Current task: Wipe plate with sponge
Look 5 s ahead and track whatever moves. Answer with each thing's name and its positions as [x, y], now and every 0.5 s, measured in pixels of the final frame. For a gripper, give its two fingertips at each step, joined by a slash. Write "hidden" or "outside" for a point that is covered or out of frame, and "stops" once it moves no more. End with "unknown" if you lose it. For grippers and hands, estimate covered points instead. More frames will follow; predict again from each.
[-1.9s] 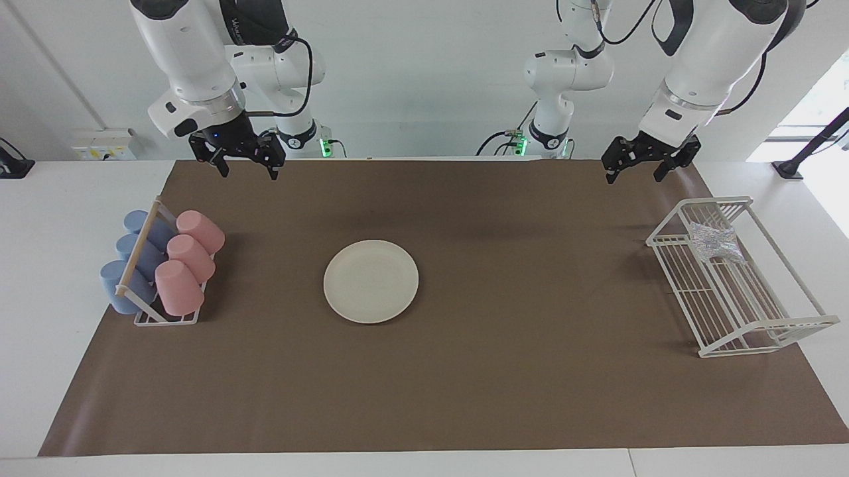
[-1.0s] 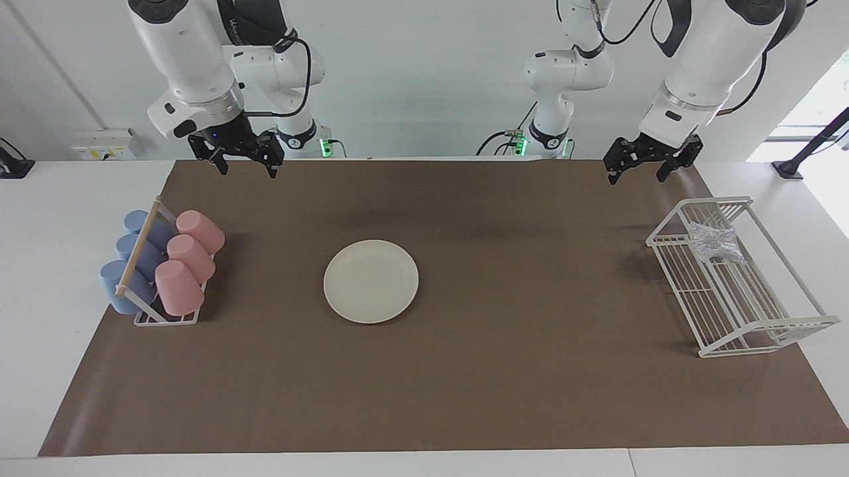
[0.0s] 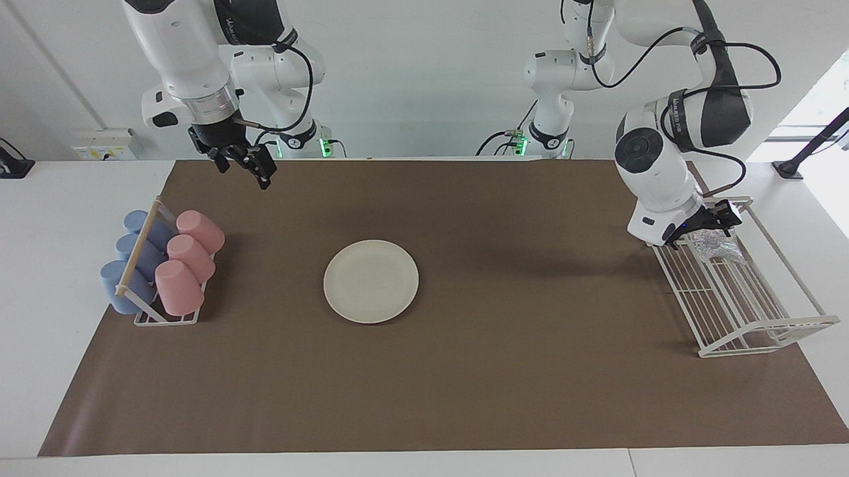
silver mesh sponge: [715, 242] [716, 244] [717, 245] [721, 245] [715, 241] [647, 230] [585, 215] [529, 198] [489, 184] [470, 176] [464, 173]
robot's left gripper: [680, 246]/[728, 232] [689, 258]/[735, 243] [693, 251]/[729, 236] [710, 245]/[712, 244] [706, 243]/[708, 242] [657, 227]/[659, 226] [597, 210]/[598, 210] [550, 195]/[550, 195] [509, 183]/[509, 183] [488, 172]/[488, 173] [482, 170]/[482, 171]
robot's right gripper: [227, 171]/[265, 186] [210, 175]/[243, 194] [226, 169]/[247, 196] [264, 162]/[274, 194] [296, 157]/[300, 189] [322, 155]/[324, 186] [363, 151]/[362, 182] [395, 156]/[392, 185] [411, 157]/[409, 187] [423, 154]/[424, 182] [442, 150]/[443, 178]

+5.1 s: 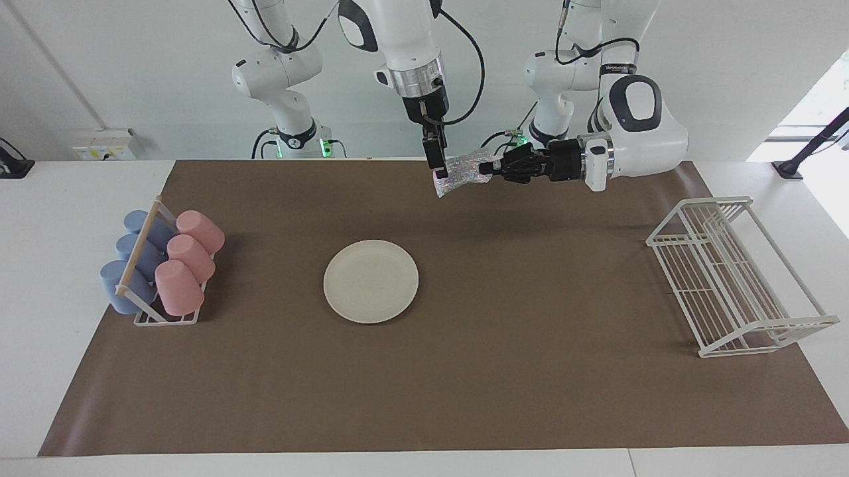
silver mesh sponge: [463, 172] [462, 172] [461, 171] [460, 172] [456, 175] [435, 194] [393, 240] [374, 269] [378, 273] [356, 281] [363, 278]
robot's left gripper: [482, 170]/[482, 171] [481, 169]/[481, 170] [481, 167]/[481, 168] [482, 167]/[482, 168] [481, 166]/[481, 167] [482, 153]/[485, 168] [504, 168]/[520, 182] [555, 192]/[581, 199] [571, 200]/[602, 204] stops
robot's right gripper: [445, 150]/[445, 178] [456, 159]/[456, 184] [456, 163]/[456, 188] [457, 175]/[458, 184] [457, 178]/[458, 181] [431, 193]/[432, 196] [374, 258]/[376, 261] [372, 278]/[373, 281] [374, 277]/[376, 280] [350, 286]/[352, 288] [365, 280]/[367, 283]

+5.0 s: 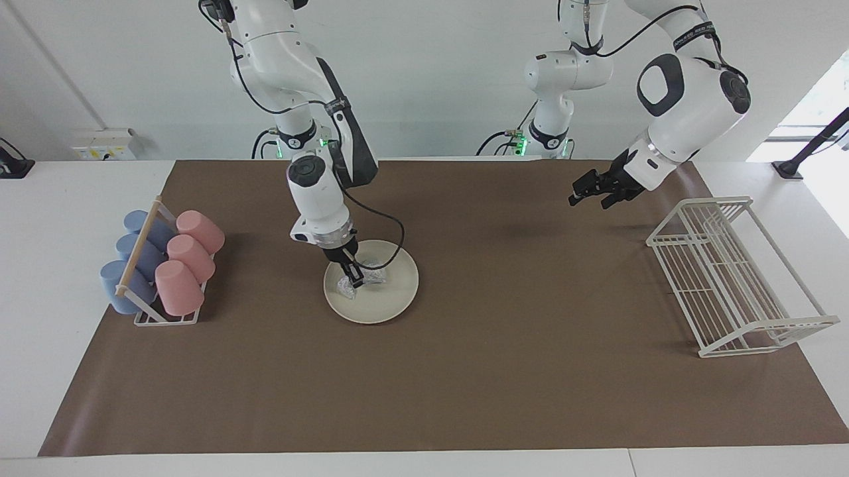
silver mesh sponge: [362, 278] [383, 271] [362, 279] [370, 276] [381, 272] [392, 254] [431, 207] [445, 187] stops
robot's left gripper: [572, 204]/[602, 206] [572, 204]/[602, 207] [573, 206]/[604, 209] [573, 206]/[604, 209] [573, 206]/[603, 209] [564, 205]/[592, 208] [538, 191]/[550, 201] [494, 177]/[502, 193] [472, 174]/[480, 196] [461, 178]/[465, 188] [463, 184]/[463, 185]
robot's right gripper: [363, 281]/[365, 284] [380, 274]/[381, 277] [350, 286]/[352, 289] [366, 280]/[368, 283] [376, 277]/[378, 280] [395, 245]/[395, 248] [435, 196]/[435, 200] [440, 193]/[440, 196] stops

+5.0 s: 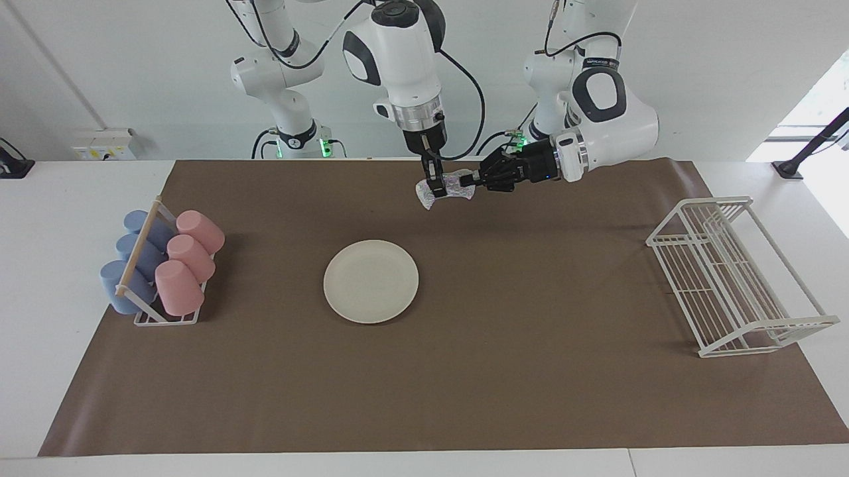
silver mesh sponge: [446, 187] [450, 188] [480, 202] [513, 211] [586, 216] [635, 215] [697, 221] [744, 247] [741, 255] [732, 255] [726, 256]
robot's left gripper: [463, 184]/[463, 185] [467, 185]/[468, 186] [494, 199]/[495, 200] [539, 208]/[541, 208] [595, 207]/[597, 206] [661, 200]/[663, 200] [724, 221]/[726, 220] [742, 243]/[745, 242] [731, 246]/[733, 245] [718, 249]/[720, 248] [698, 259]/[724, 242]
robot's right gripper: [440, 192]/[440, 198] [405, 179]/[418, 205] [312, 183]/[340, 204] [250, 188]/[288, 199] [209, 190]/[255, 191] [188, 197]/[236, 194] [182, 192]/[230, 191] stops

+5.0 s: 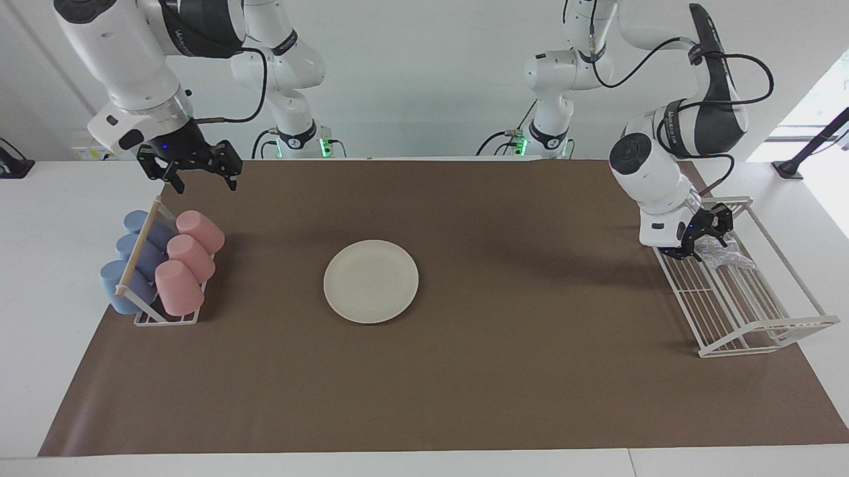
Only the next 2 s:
robot's left gripper: [696, 259]/[725, 242] [683, 262]/[721, 237] [668, 237]/[704, 214] [635, 188]/[674, 176] [624, 157]/[666, 152]

